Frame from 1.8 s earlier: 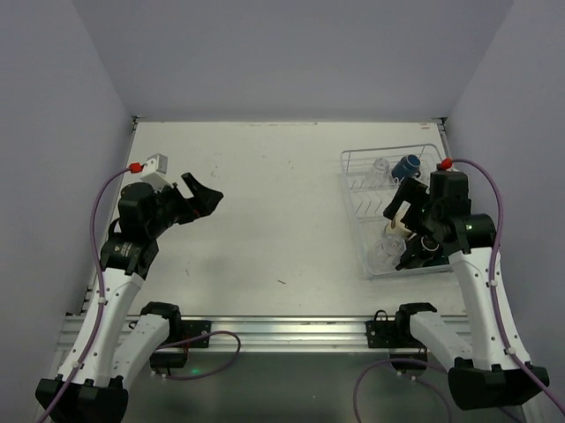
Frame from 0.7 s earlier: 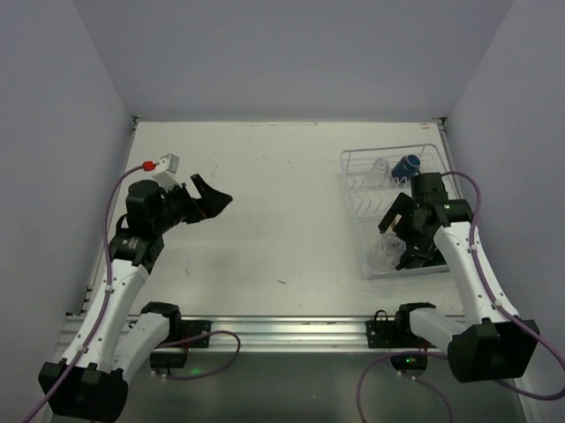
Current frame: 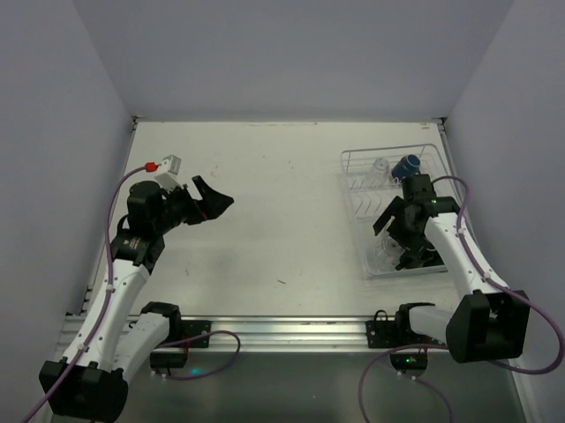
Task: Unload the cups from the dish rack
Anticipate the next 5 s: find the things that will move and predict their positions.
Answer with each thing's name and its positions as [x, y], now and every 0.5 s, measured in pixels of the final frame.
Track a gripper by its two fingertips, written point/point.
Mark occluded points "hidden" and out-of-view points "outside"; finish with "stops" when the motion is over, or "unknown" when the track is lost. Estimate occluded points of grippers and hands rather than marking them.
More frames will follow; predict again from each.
large clear glass: [388, 250] [388, 246] [387, 241] [369, 212] [329, 203] [312, 200] [304, 199] [290, 188] [242, 175] [198, 200] [177, 194]
robot's left gripper: [210, 204]/[232, 199] [210, 204]/[232, 199] [213, 208]/[234, 202] [264, 203]/[271, 205] [287, 212]/[284, 213] [296, 216]/[292, 213] [299, 207]/[294, 204] [296, 203]/[296, 202] [251, 176]/[252, 176] [201, 202]/[202, 202] [184, 193]/[185, 193]
robot's right gripper: [378, 234]/[404, 253] [379, 234]/[398, 248] [383, 226]/[402, 241] [375, 198]/[393, 211] [328, 193]/[340, 199] [313, 188]/[324, 193] [306, 192]/[317, 196] [305, 188]/[315, 193] [355, 189]/[384, 198] [365, 165]/[394, 172] [371, 169]/[399, 175]

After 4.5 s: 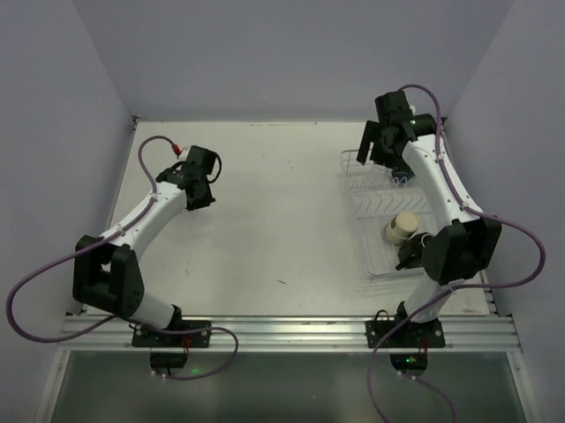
large clear glass: [196, 202] [176, 194] stops
small clear glass: [379, 171] [379, 171] [379, 171] [379, 171] [379, 171] [379, 171] [378, 173] [362, 173] [340, 174] [325, 172] [314, 174]
robot's left gripper: [199, 204]/[200, 204] [184, 192]/[185, 192] [186, 196]/[187, 196] [176, 197]/[193, 191] [173, 164]/[193, 155] [184, 153]/[206, 145] [220, 155]/[241, 151] [255, 157]/[272, 154] [291, 167]/[295, 166] [307, 178]/[306, 175] [312, 177]/[312, 175]
robot's right gripper: [366, 163]/[395, 170] [371, 170]/[398, 175] [371, 170]/[398, 174] [372, 170]/[399, 175] [374, 165]/[398, 170] [375, 166]/[390, 169] [374, 171]/[390, 173] [372, 160]/[388, 164] [343, 172]/[354, 176] [329, 173]/[334, 175] [317, 177]/[321, 179]

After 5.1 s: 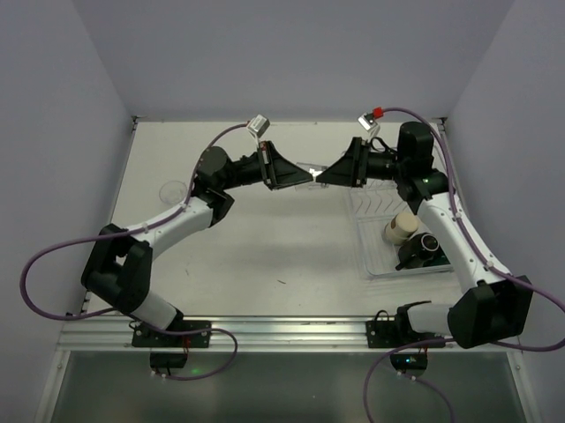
small clear glass: [312, 175] [281, 174] [227, 194] [216, 193] [210, 195] [205, 200] [204, 201] [204, 201] hidden hidden hidden
robot's left gripper: [312, 175]/[312, 175] [286, 175]/[287, 175] [235, 198]/[236, 198] [221, 192]/[222, 191] [216, 194]/[217, 194] [212, 204]/[213, 204] [204, 204]/[218, 204] [201, 180]/[220, 179] [276, 183]/[296, 188] [277, 187]/[298, 193] [278, 186]/[299, 193]
robot's right gripper: [317, 178]/[321, 180] [351, 185]/[376, 191] [375, 211]/[404, 216] [380, 210]/[409, 215] [380, 209]/[410, 215] [380, 209]/[410, 215] [380, 210]/[410, 216] [383, 210]/[413, 216] [397, 215]/[426, 224] [391, 219]/[418, 231] [391, 218]/[416, 230]

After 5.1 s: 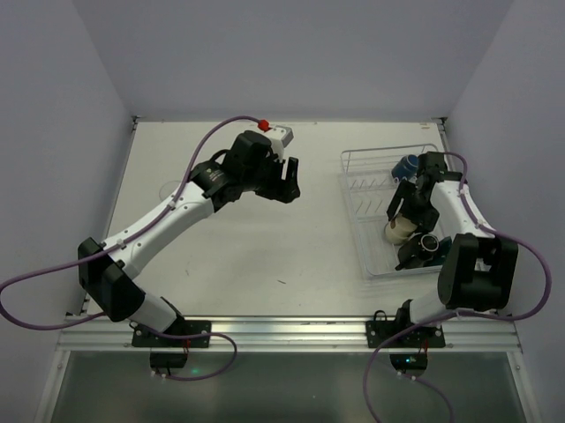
cream cup with brown band: [401, 228] [402, 217] [395, 193] [354, 186] [328, 192] [318, 189] [305, 184] [265, 171] [233, 199] stops
robot's left gripper: [278, 187]/[299, 193] [278, 187]/[299, 194] [280, 189]/[299, 194] [300, 194]/[303, 195] [301, 188]/[297, 189] [302, 185]/[298, 185] [300, 180]/[300, 180] [266, 174]/[266, 174] [241, 198]/[241, 198] stops
robot's right gripper: [391, 219]/[415, 231] [393, 218]/[415, 228] [391, 185]/[413, 195] [348, 186]/[361, 191] [332, 189]/[339, 190] [317, 189]/[323, 190] [315, 180]/[328, 182] [339, 184]/[367, 190] [344, 192]/[373, 198] [344, 200]/[374, 205] [346, 203]/[375, 209]

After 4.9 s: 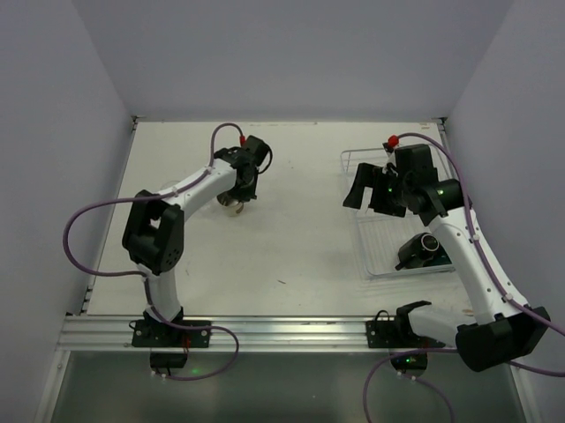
robot's left gripper: [241, 200]/[241, 200] [240, 200]/[240, 200] [236, 199]/[244, 200] [258, 176]/[270, 178] [278, 222]/[289, 225] [282, 224]/[293, 228] [282, 227]/[292, 232] stops
robot's right gripper: [345, 203]/[375, 208] [345, 204]/[375, 209] [345, 204]/[375, 210] [377, 215]/[410, 227] [406, 228]/[436, 250] [414, 234]/[440, 260] [415, 230]/[440, 254] [415, 229]/[439, 253] [413, 234]/[435, 255] stops

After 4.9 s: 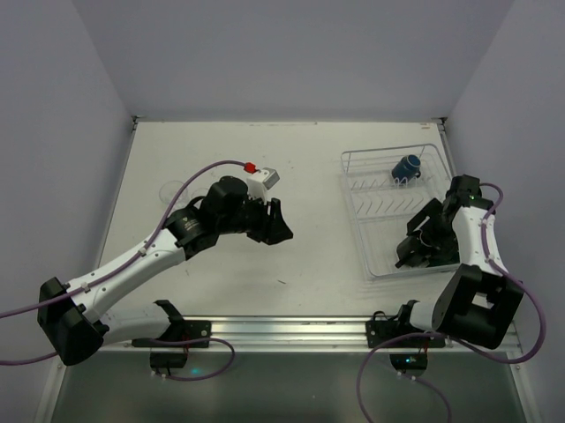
black mug: [417, 249] [417, 249] [415, 243] [412, 232] [398, 222] [380, 210] [369, 203] [359, 200] [351, 200] [345, 200] [299, 190]
robot's left gripper: [281, 229]/[292, 234] [281, 229]/[292, 234] [281, 229]/[293, 235] [286, 227]/[298, 232] [321, 197]/[330, 200] [336, 193]/[336, 188] [337, 194]/[338, 188] [342, 195]/[342, 188] [340, 194]/[339, 191] [337, 194]/[337, 193] [302, 183]/[302, 183]
robot's right gripper: [410, 235]/[432, 255] [410, 235]/[431, 255] [406, 229]/[430, 246] [404, 219]/[428, 237] [394, 210]/[416, 227] [377, 200]/[395, 214] [368, 195]/[382, 205] [359, 192]/[370, 198] [353, 194]/[359, 200] [349, 194]/[354, 200] [367, 175]/[390, 186]

